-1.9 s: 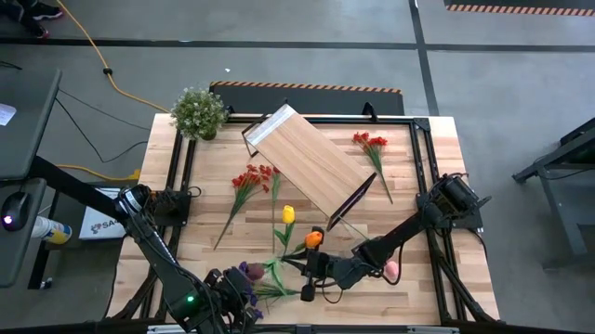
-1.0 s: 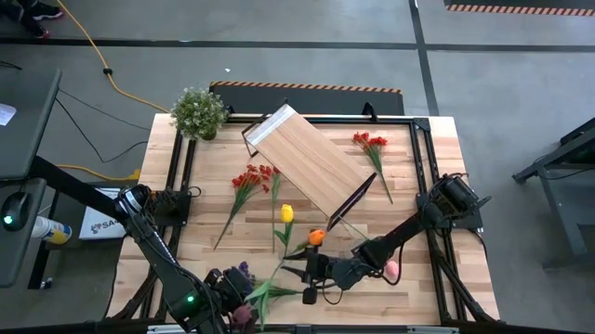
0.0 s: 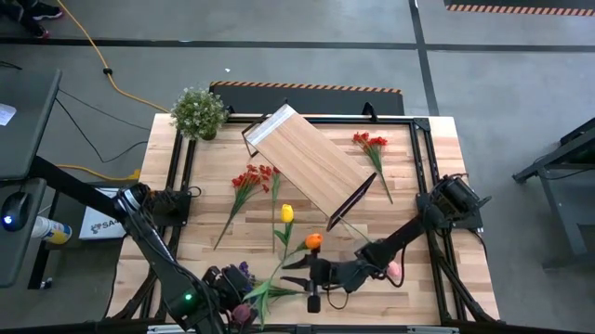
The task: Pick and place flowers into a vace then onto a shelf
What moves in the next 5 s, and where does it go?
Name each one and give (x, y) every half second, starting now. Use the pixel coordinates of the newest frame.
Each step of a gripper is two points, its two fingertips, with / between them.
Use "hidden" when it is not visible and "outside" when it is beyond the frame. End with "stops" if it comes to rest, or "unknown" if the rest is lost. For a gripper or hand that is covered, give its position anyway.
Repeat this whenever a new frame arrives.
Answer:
mauve tulip: (259, 293) (258, 289) (276, 280) stops
orange tulip: (304, 247) (306, 250) (307, 252) (315, 260) (316, 260) (307, 253) stops
robot's left gripper: (245, 292)/(248, 295) (231, 279)/(235, 283) (238, 263)/(241, 267) (230, 248)/(233, 251) (228, 244)/(232, 248) (228, 244)/(231, 248) (228, 244)/(231, 248) (228, 244)/(231, 248) (227, 244)/(231, 247) (211, 237)/(214, 241) (203, 223)/(206, 226)
robot's right gripper: (280, 277)/(280, 270) (282, 286)/(282, 278) (285, 291)/(285, 283) (294, 290)/(294, 282) (296, 290)/(296, 281) (287, 287)/(287, 279) (286, 291)/(285, 283) (295, 282)/(294, 274) (306, 288)/(305, 281) (323, 285)/(322, 277) (340, 271)/(338, 262)

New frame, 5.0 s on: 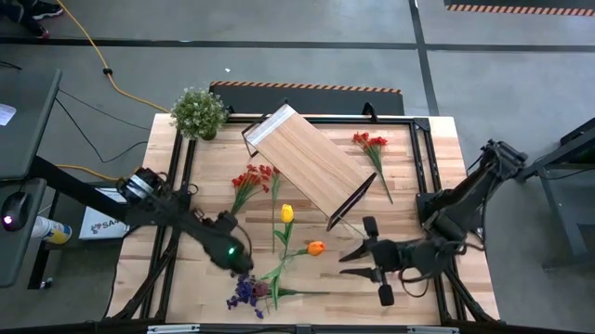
robot's left gripper: (203, 223)/(206, 226) (198, 193)/(201, 195) (235, 181)/(239, 181) (252, 185)/(256, 185) (254, 190)/(257, 190) (253, 187)/(259, 188) (252, 186)/(263, 188) (258, 198)/(269, 199) (263, 207)/(274, 208) (268, 210)/(279, 211) (267, 217)/(278, 218)

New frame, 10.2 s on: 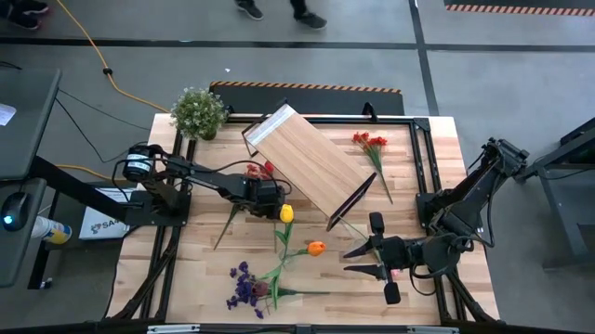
robot's left gripper: (266, 216)/(273, 218) (269, 214)/(276, 215) (270, 214)/(277, 215) (266, 217)/(273, 218) (268, 216)/(274, 218) (268, 215)/(275, 217) (266, 215)/(272, 216) (267, 215)/(268, 215) (267, 214)/(268, 214) (255, 210)/(256, 210) (258, 209)/(259, 210)

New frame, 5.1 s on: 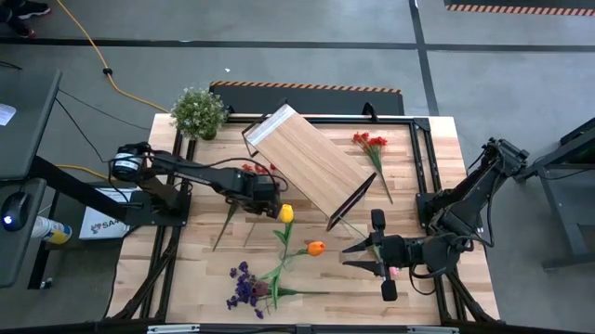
red tulip: (261, 199) (260, 207) (248, 219) (243, 220) (240, 211) (240, 197) (242, 182) (244, 167) (251, 161) (259, 157) (268, 154)
robot's left gripper: (259, 209)/(261, 210) (255, 224)/(256, 225) (244, 232)/(245, 233) (237, 237)/(238, 237) (235, 230)/(236, 230) (232, 211)/(233, 212) (236, 199)/(237, 200) (239, 187)/(240, 187) (249, 184)/(250, 185) (258, 184)/(258, 185) (260, 184)/(261, 185)
robot's right gripper: (343, 262)/(342, 253) (343, 261)/(342, 252) (341, 256)/(340, 247) (341, 257)/(340, 248) (340, 256)/(340, 248) (341, 259)/(340, 250) (341, 259)/(340, 250) (340, 256)/(340, 247) (327, 242)/(327, 233) (315, 223)/(313, 215) (310, 201)/(308, 194)

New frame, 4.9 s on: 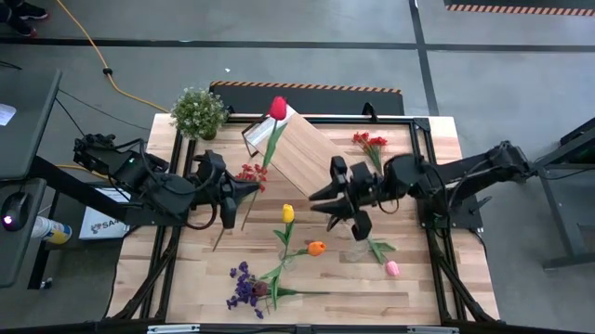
red tulip: (266, 154) (275, 156) (284, 158) (294, 162) (299, 162) (306, 163) (307, 163) (308, 164) (323, 177) (342, 193) (353, 203)
robot's left gripper: (259, 184)/(260, 186) (270, 187)/(270, 189) (277, 191)/(277, 193) (288, 195)/(288, 197) (291, 193)/(292, 195) (301, 193)/(301, 195) (300, 190)/(301, 191) (300, 192)/(300, 193) (299, 200)/(301, 209) (292, 201)/(292, 215) (280, 203)/(282, 215)
robot's right gripper: (311, 206)/(308, 199) (309, 187)/(306, 180) (310, 187)/(304, 173) (300, 187)/(294, 173) (301, 187)/(294, 172) (301, 187)/(294, 173) (299, 188)/(294, 178) (298, 186)/(297, 185) (300, 192)/(300, 192) (318, 210)/(318, 210) (348, 252)/(348, 252)

